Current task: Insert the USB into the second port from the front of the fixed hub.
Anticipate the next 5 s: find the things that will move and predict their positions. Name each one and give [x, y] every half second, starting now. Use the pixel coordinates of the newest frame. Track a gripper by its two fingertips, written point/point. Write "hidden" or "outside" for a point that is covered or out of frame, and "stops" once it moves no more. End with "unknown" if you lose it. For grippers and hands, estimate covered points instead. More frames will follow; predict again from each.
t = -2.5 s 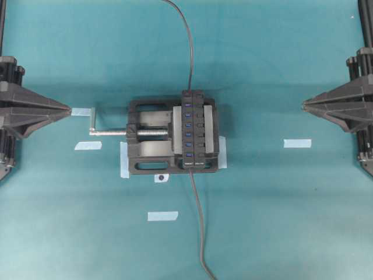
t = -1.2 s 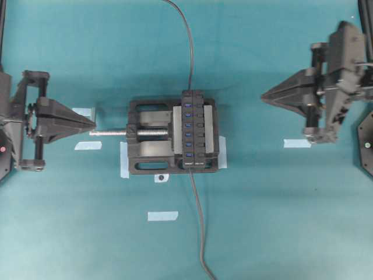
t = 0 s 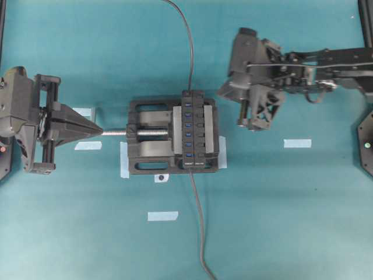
robot's right gripper: [221, 92]/[221, 91] [207, 88]/[207, 86] [201, 87]/[202, 85] [199, 96]/[201, 75] [194, 102]/[198, 68] [186, 103]/[190, 69] [186, 100]/[190, 73] [187, 92]/[187, 88] [187, 92]/[187, 89] [186, 88]/[186, 85] [188, 84]/[188, 81]

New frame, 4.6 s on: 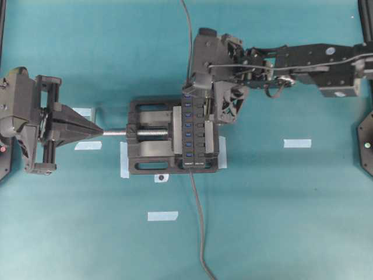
black USB plug with cable: [186, 87] [186, 91] [186, 99] [187, 114] [187, 126] [188, 132] [188, 135] [188, 136] [188, 136] hidden hidden
robot's right gripper: [187, 86]/[187, 84] [188, 85]/[188, 82] [189, 96]/[189, 94] [187, 112]/[187, 109] [186, 125]/[186, 122] [187, 134]/[187, 131] [189, 138]/[189, 135] [189, 139]/[189, 137] [189, 140]/[189, 137] [191, 139]/[191, 137] [195, 138]/[195, 135]

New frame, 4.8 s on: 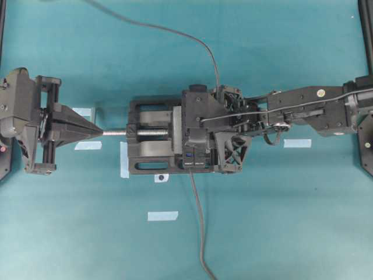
robot's right gripper: [195, 138]/[195, 136] [196, 138]/[196, 135] [192, 138]/[192, 136] [192, 139]/[192, 137] [193, 141]/[193, 138] [195, 142]/[195, 139] [195, 142]/[195, 139] [189, 156]/[189, 123] [190, 156]/[190, 123] [196, 154]/[196, 121] [205, 149]/[205, 113]

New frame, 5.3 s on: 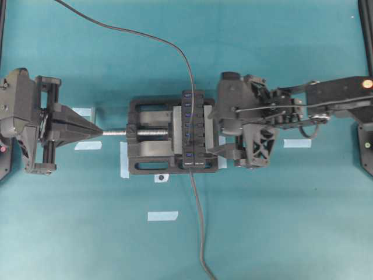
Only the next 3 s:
robot's right gripper: [212, 148]/[212, 112] [219, 147]/[219, 111] stops

